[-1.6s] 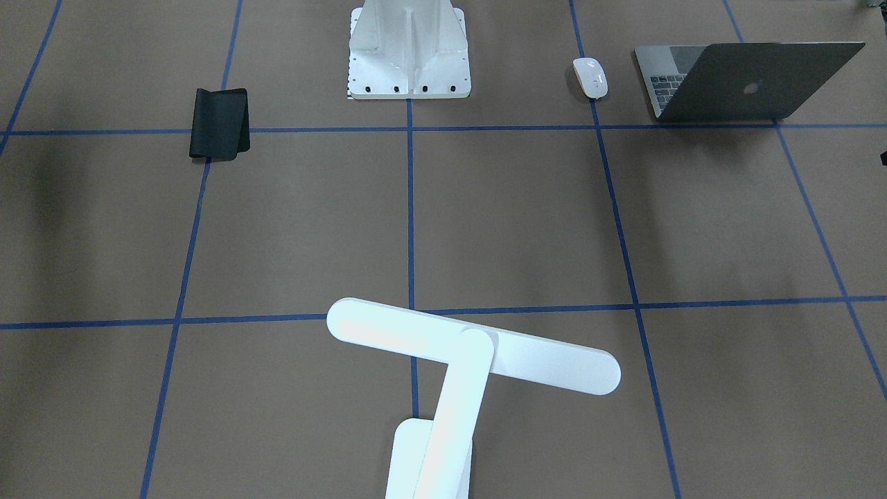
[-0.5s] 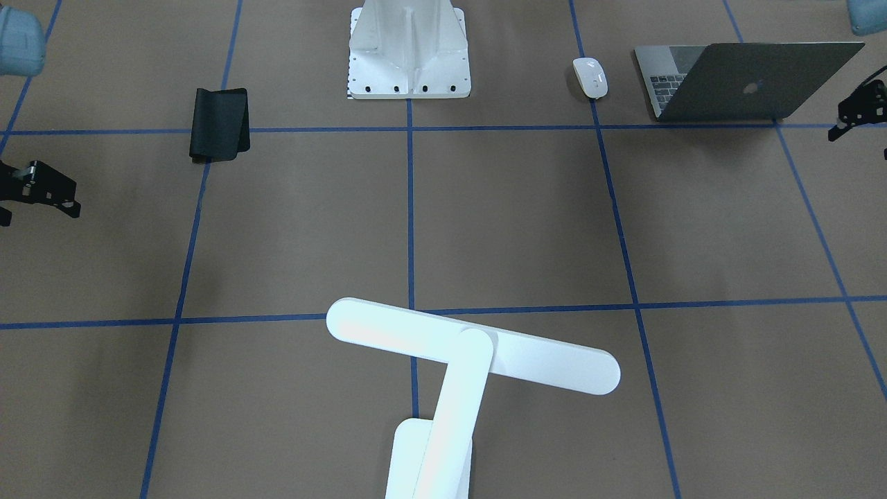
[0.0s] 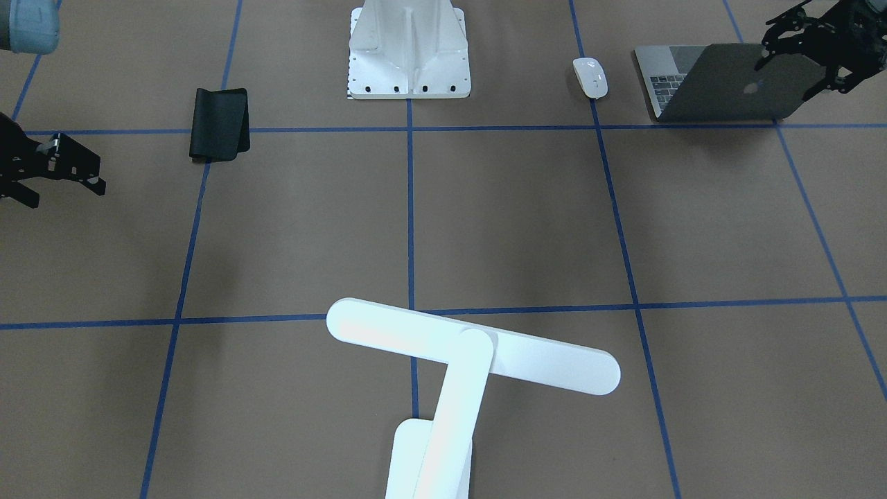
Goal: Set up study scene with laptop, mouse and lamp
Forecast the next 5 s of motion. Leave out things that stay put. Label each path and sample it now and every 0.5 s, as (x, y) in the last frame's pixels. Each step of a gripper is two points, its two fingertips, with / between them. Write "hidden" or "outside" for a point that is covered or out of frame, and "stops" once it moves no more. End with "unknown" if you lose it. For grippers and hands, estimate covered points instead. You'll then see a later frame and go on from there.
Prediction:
robot's left gripper: (803, 98)/(759, 70) (761, 76)/(727, 41) (750, 68)/(721, 30) (750, 68)/(727, 27) (753, 75)/(736, 35) (745, 75)/(733, 46) (738, 75)/(732, 59) (742, 75)/(739, 67) (742, 70)/(741, 67) (746, 68)/(745, 66) (768, 74)/(767, 72)

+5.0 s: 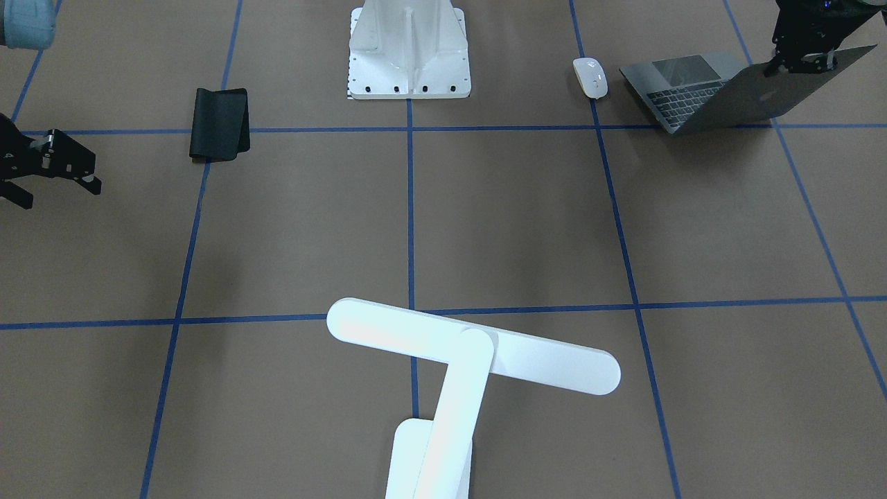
grey open laptop: (735, 91) (730, 127) (725, 162) (719, 196) (673, 214) (627, 231) (584, 248) (572, 261) (561, 274) stops
robot's left gripper: (767, 73)/(766, 71) (766, 113)/(765, 110) (746, 154)/(745, 151) (733, 170)/(732, 168) (650, 190)/(649, 188) (586, 194)/(585, 192) (559, 224)/(558, 221) (540, 248)/(540, 245) (527, 272)/(527, 270) stops
robot's right gripper: (97, 189)/(33, 203) (96, 195)/(31, 208) (88, 203)/(21, 215) (86, 203)/(19, 214) (79, 203)/(12, 213) (75, 203)/(8, 212) (73, 200)/(8, 209) (70, 202)/(4, 211) stops

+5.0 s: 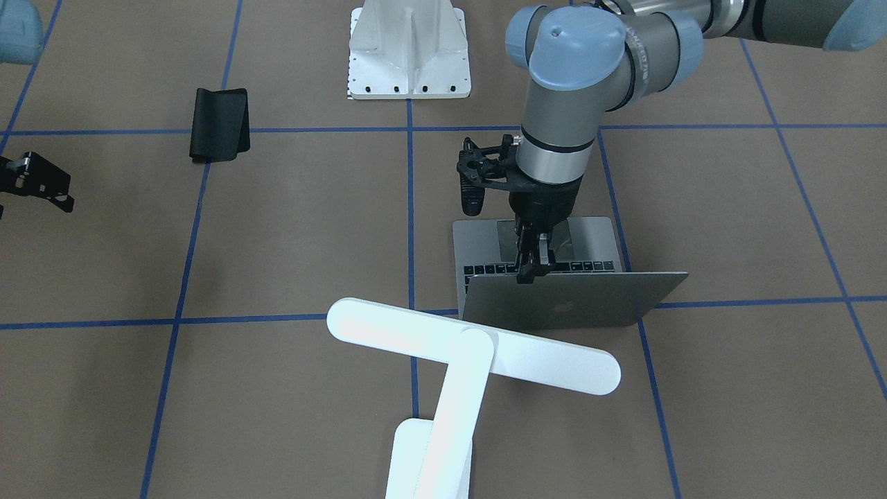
robot's left gripper: (524, 277)/(523, 270) (526, 280)/(519, 237) (555, 246)/(544, 201) (635, 157)/(596, 121) (657, 121)/(611, 113) (641, 108)/(599, 115) (633, 104)/(591, 109) (631, 99)/(588, 104) stops
robot's right gripper: (68, 206)/(2, 214) (68, 206)/(3, 214) (69, 205)/(2, 214) (142, 169)/(83, 181) (246, 127)/(195, 141) (235, 98)/(187, 113) (218, 96)/(176, 113) (213, 101)/(173, 118) (216, 98)/(177, 115) stops

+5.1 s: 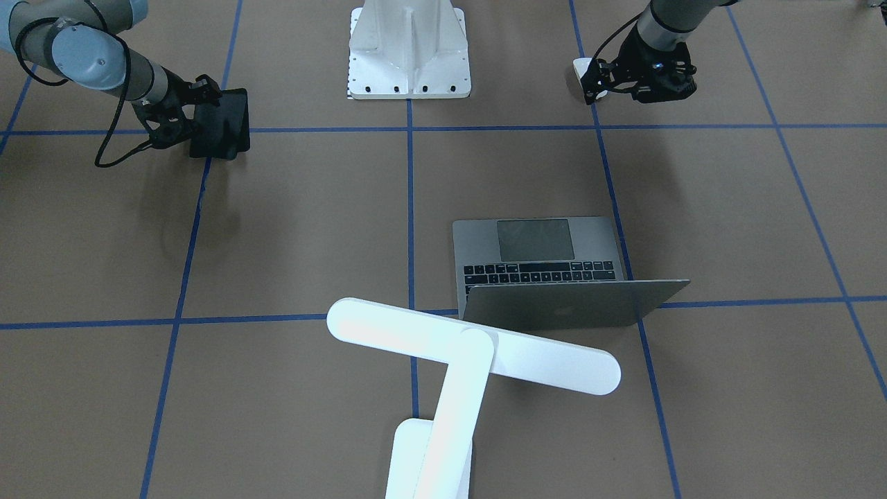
black mouse pad: (220, 123) (221, 123) (222, 124) (226, 125) (217, 139) (217, 156) (267, 195) (316, 234) (350, 254) (362, 257) (366, 269)
robot's left gripper: (631, 97)/(589, 101) (631, 97)/(589, 101) (631, 96)/(589, 100) (634, 92)/(593, 96) (635, 91)/(594, 95) (640, 86)/(599, 90) (659, 77)/(618, 82) (666, 74)/(627, 84) (668, 77)/(629, 87) stops
robot's right gripper: (215, 102)/(184, 116) (213, 104)/(187, 116) (210, 106)/(192, 114) (202, 112)/(201, 112) (200, 113)/(199, 113) (206, 122)/(205, 122) (240, 146)/(239, 147) (309, 199)/(308, 199) (355, 215)/(354, 216) (356, 188)/(354, 188) (356, 174)/(335, 182)

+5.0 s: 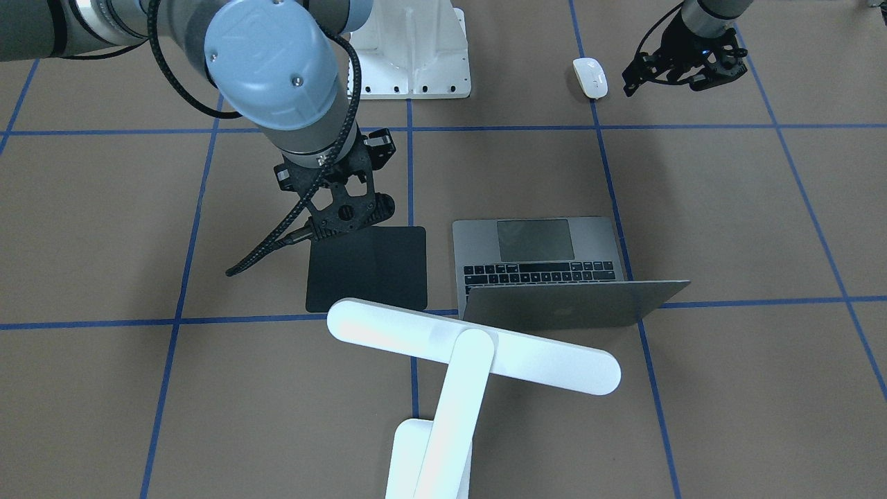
robot's left gripper: (667, 81)/(628, 92) (659, 77)/(619, 87) (637, 65)/(598, 73) (627, 67)/(590, 75) (619, 72)/(583, 80) (612, 68)/(575, 74) (610, 71)/(574, 75) (604, 71)/(573, 74) (600, 71)/(573, 74) stops
robot's right gripper: (356, 176)/(338, 183) (331, 146)/(271, 171) (298, 163)/(238, 189) stops

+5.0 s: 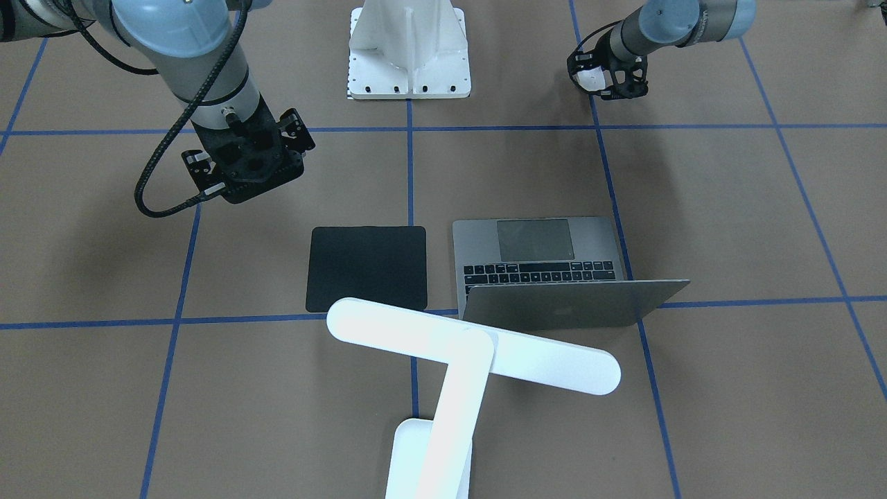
white computer mouse: (589, 75) (573, 92) (557, 110) (514, 138) (466, 167) (422, 200) (396, 229) (394, 247) (398, 262) (406, 273) (407, 277)
robot's left gripper: (597, 68)/(572, 70) (594, 76)/(569, 78) (568, 101)/(542, 100) (535, 125)/(506, 122) (487, 160)/(456, 157) (435, 193)/(401, 190) (403, 221)/(369, 217) (403, 236)/(369, 233) (413, 248)/(379, 247) (422, 257)/(387, 257) (424, 259)/(390, 260)
robot's right gripper: (295, 168)/(237, 194) (294, 166)/(235, 192) (285, 168)/(225, 193) (274, 174)/(213, 197) (251, 178)/(188, 200) (221, 187)/(155, 205) (208, 191)/(140, 208) (202, 194)/(133, 211) stops

